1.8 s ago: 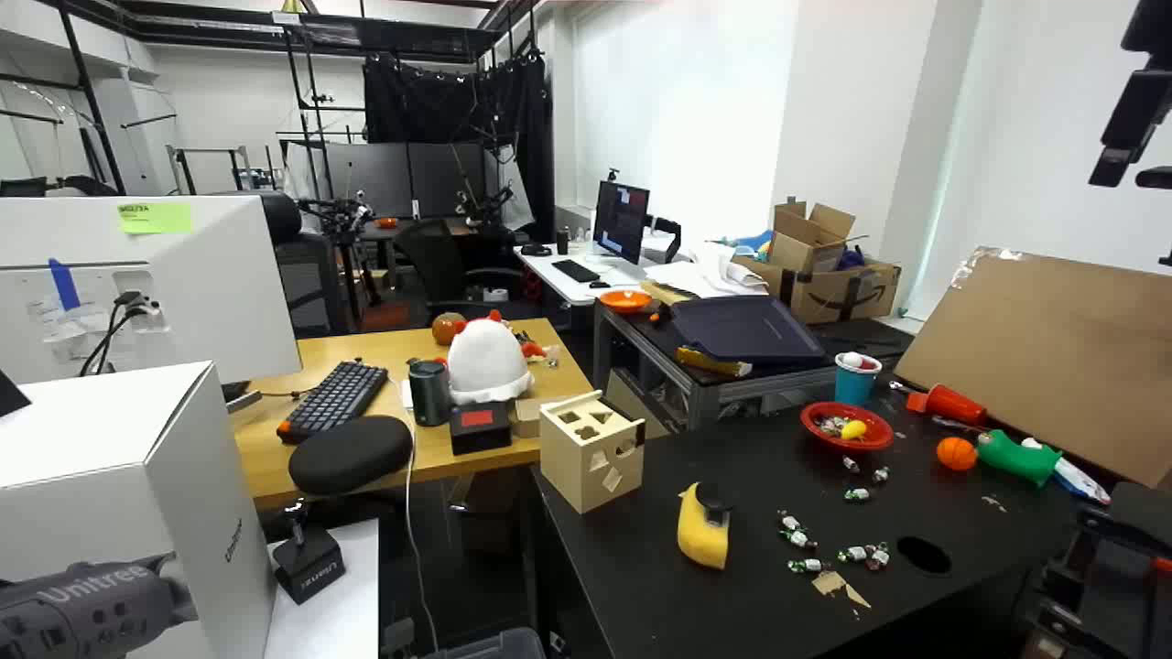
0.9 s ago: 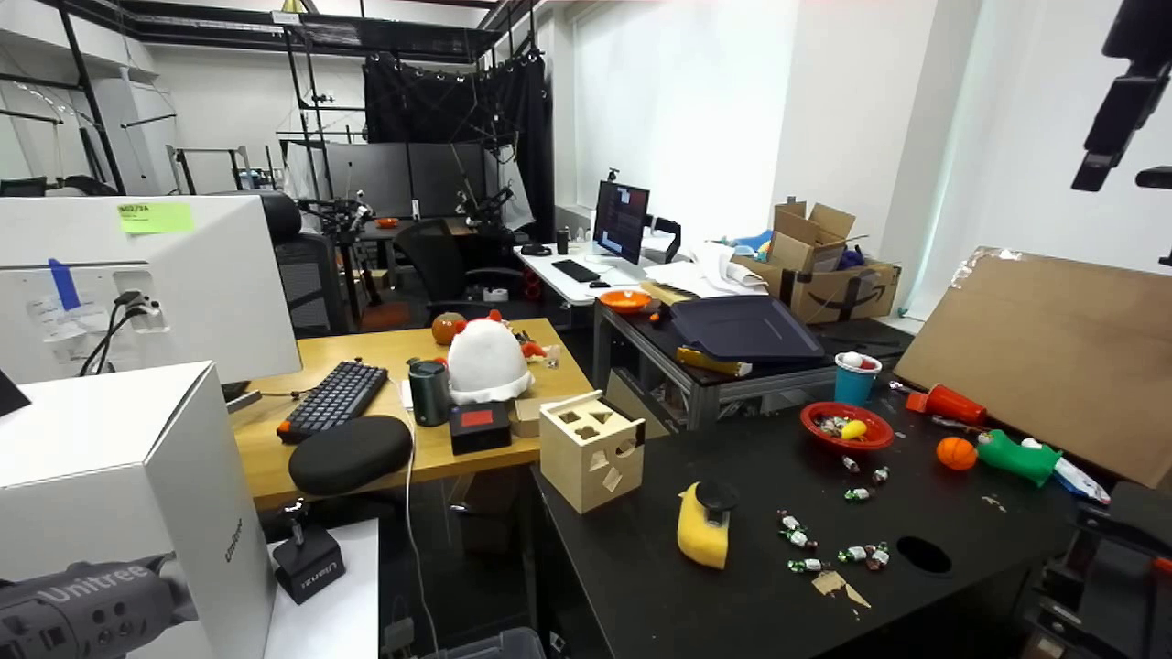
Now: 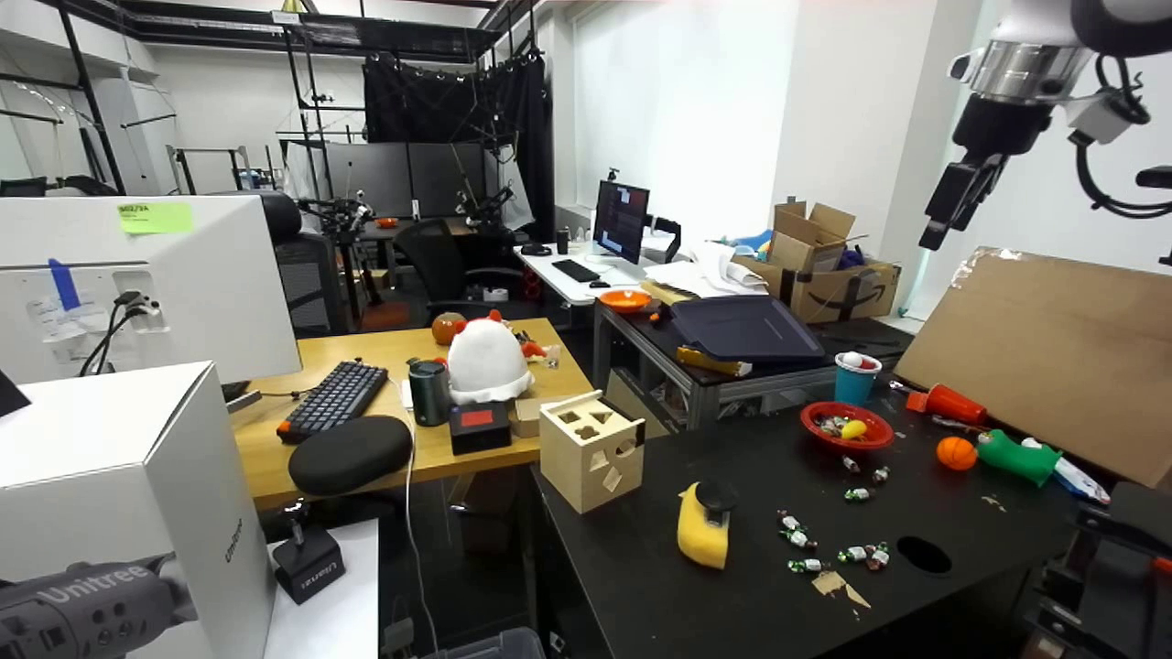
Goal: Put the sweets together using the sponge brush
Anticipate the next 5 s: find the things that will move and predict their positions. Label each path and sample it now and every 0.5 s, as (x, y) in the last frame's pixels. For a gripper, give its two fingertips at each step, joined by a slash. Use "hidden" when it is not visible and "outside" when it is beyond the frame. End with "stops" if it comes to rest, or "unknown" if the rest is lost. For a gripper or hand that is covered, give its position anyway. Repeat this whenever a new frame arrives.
gripper: (952, 227)/(929, 245) (875, 259)/(843, 271) (801, 307)/(761, 315) (748, 366)/(700, 369) (726, 425)/(670, 419) (732, 476)/(672, 463) (746, 482)/(687, 468) (753, 504)/(695, 492) (747, 501)/(690, 494) (743, 502)/(687, 494) (753, 510)/(697, 502)

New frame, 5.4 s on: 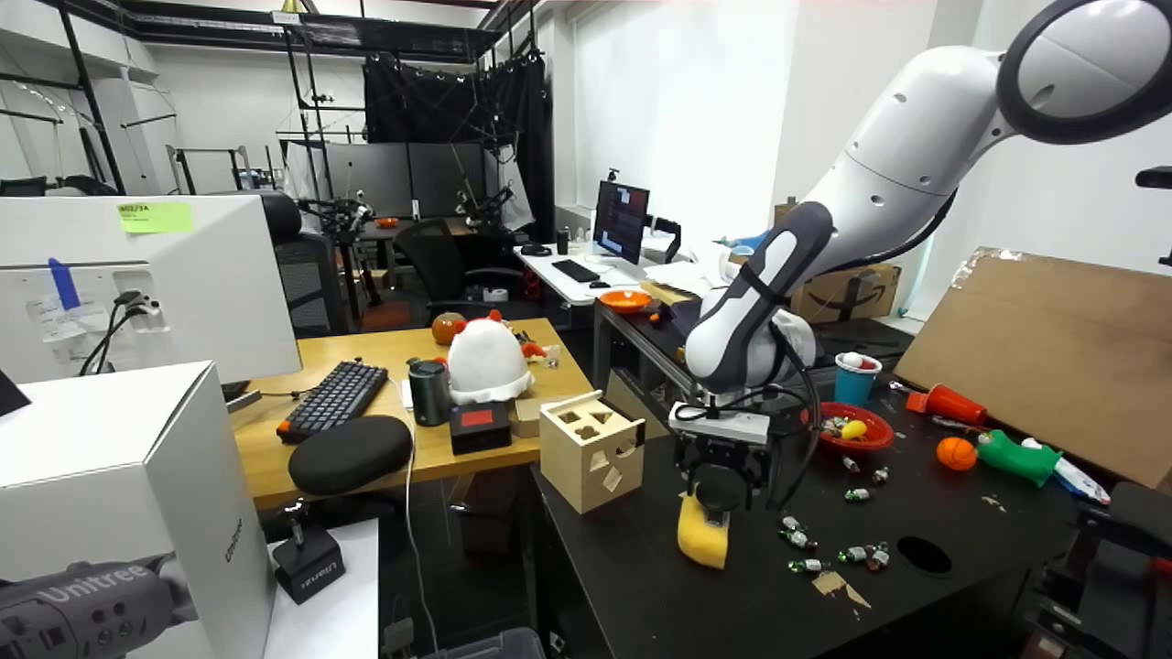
yellow sponge brush with black handle: (705, 524) (703, 523) (692, 526) stops
gripper: (746, 506)/(692, 493) (736, 504)/(695, 493) (724, 505)/(683, 493) (711, 510)/(667, 503) (714, 490)/(665, 487) (613, 427)/(562, 430) (564, 411)/(517, 419) (564, 423)/(543, 428) (609, 427)/(564, 432) (617, 429)/(567, 429) (627, 440)/(576, 442)

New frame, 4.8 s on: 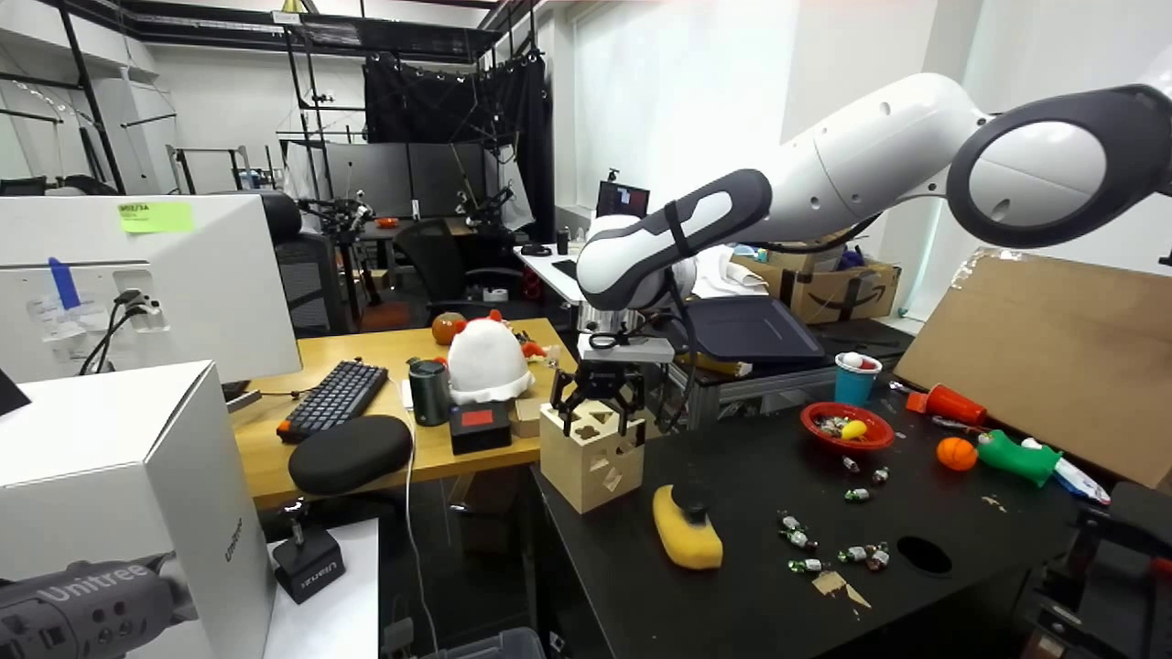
gripper: (617, 434)/(567, 434) (644, 449)/(592, 452) (685, 469)/(633, 472) (740, 479)/(685, 479) (719, 456)/(665, 453) (714, 468)/(660, 467) (717, 475)/(664, 476) (714, 481)/(662, 482) (718, 486)/(666, 487) (714, 493)/(663, 494) (716, 495)/(665, 497)

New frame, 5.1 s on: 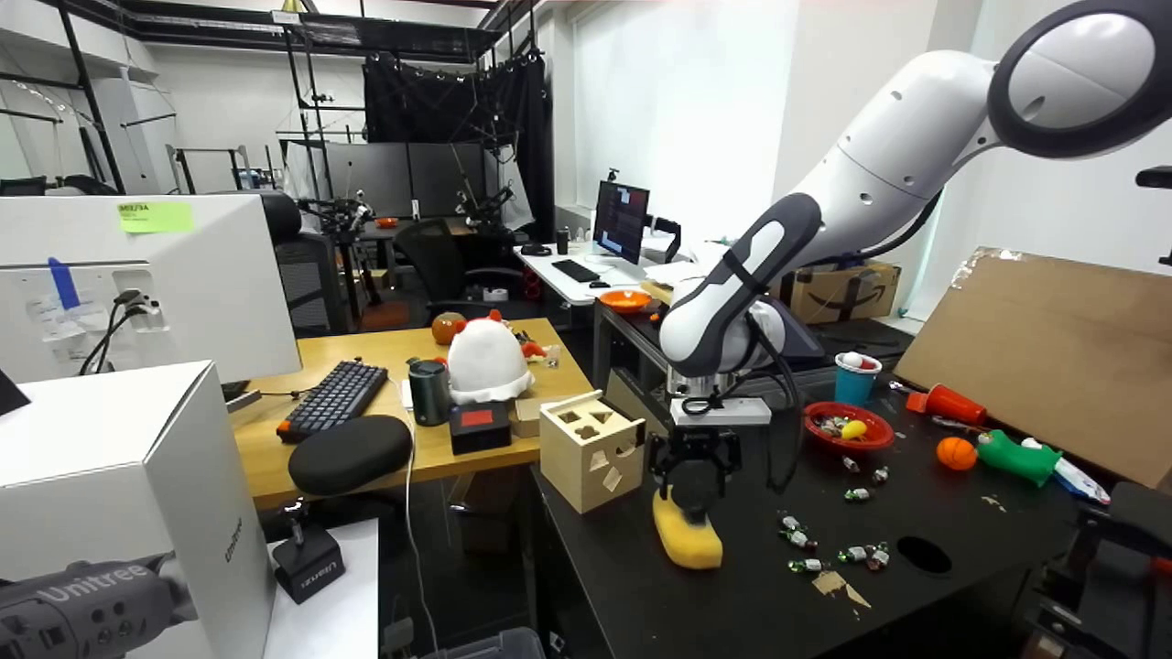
yellow sponge brush with black handle: (687, 525) (687, 525) (686, 525) (683, 524) (687, 527) (687, 527) (687, 527) (688, 527) (697, 529) (714, 536) (733, 543)
gripper: (716, 495)/(665, 497) (718, 499)/(667, 501) (713, 503)/(672, 505) (709, 502)/(668, 504) (711, 505)/(670, 507) (711, 505)/(670, 507) (712, 505)/(670, 507) (716, 506)/(674, 505) (724, 509)/(682, 507) (743, 518)/(701, 518) (761, 523)/(719, 525)

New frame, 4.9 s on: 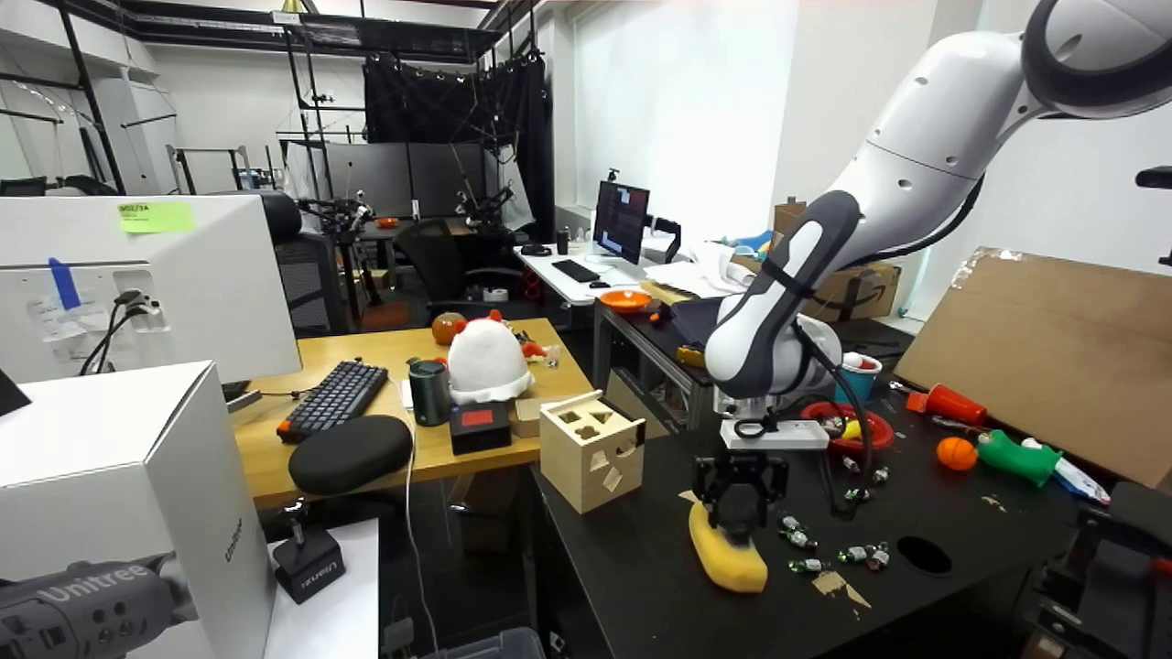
yellow sponge brush with black handle: (729, 544) (743, 540) (763, 541) (785, 542) (803, 534) (824, 512) (822, 513) (793, 537) (793, 548) (811, 557) (842, 562)
green and white wrapped sweet: (789, 522) (789, 522) hidden hidden hidden hidden hidden (819, 498) (819, 498) hidden hidden
green and white wrapped sweet: (798, 538) (798, 538) hidden hidden hidden hidden hidden (841, 513) stops
green and white wrapped sweet: (808, 566) (808, 566) hidden hidden hidden hidden hidden (870, 533) (870, 533) (870, 533) hidden
green and white wrapped sweet: (853, 553) (853, 553) (853, 553) (853, 553) (860, 550) (886, 530) (888, 529) (888, 529) (888, 529) (888, 529) hidden
gripper: (757, 524)/(715, 525) (772, 520)/(729, 522) (791, 523)/(748, 526) (813, 520)/(772, 527) (826, 506)/(791, 522) (841, 483)/(813, 504) (839, 484)/(811, 505) (811, 504)/(785, 526) (809, 520)/(789, 542) (824, 526)/(808, 547) (861, 538)/(851, 563)

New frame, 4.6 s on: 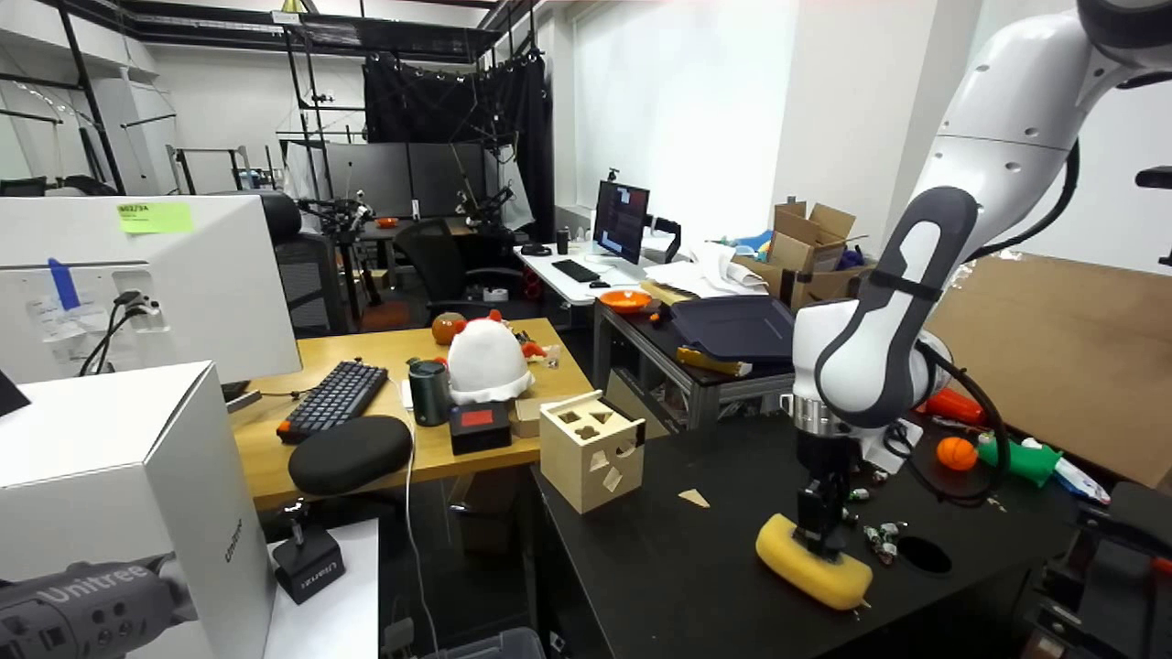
yellow sponge brush with black handle: (815, 558) (849, 563) (884, 569) (866, 569) (855, 569) (853, 569) (852, 580) (872, 558) (868, 536) (863, 513) (857, 491)
gripper: (831, 528)/(815, 550) (869, 540)/(860, 565) (892, 530)/(895, 562) (861, 529)/(878, 564) (850, 530)/(868, 564) (850, 530)/(868, 564) (845, 538)/(871, 573) (861, 516)/(894, 551) (875, 515)/(913, 549) (885, 502)/(921, 534) (851, 455)/(878, 485)

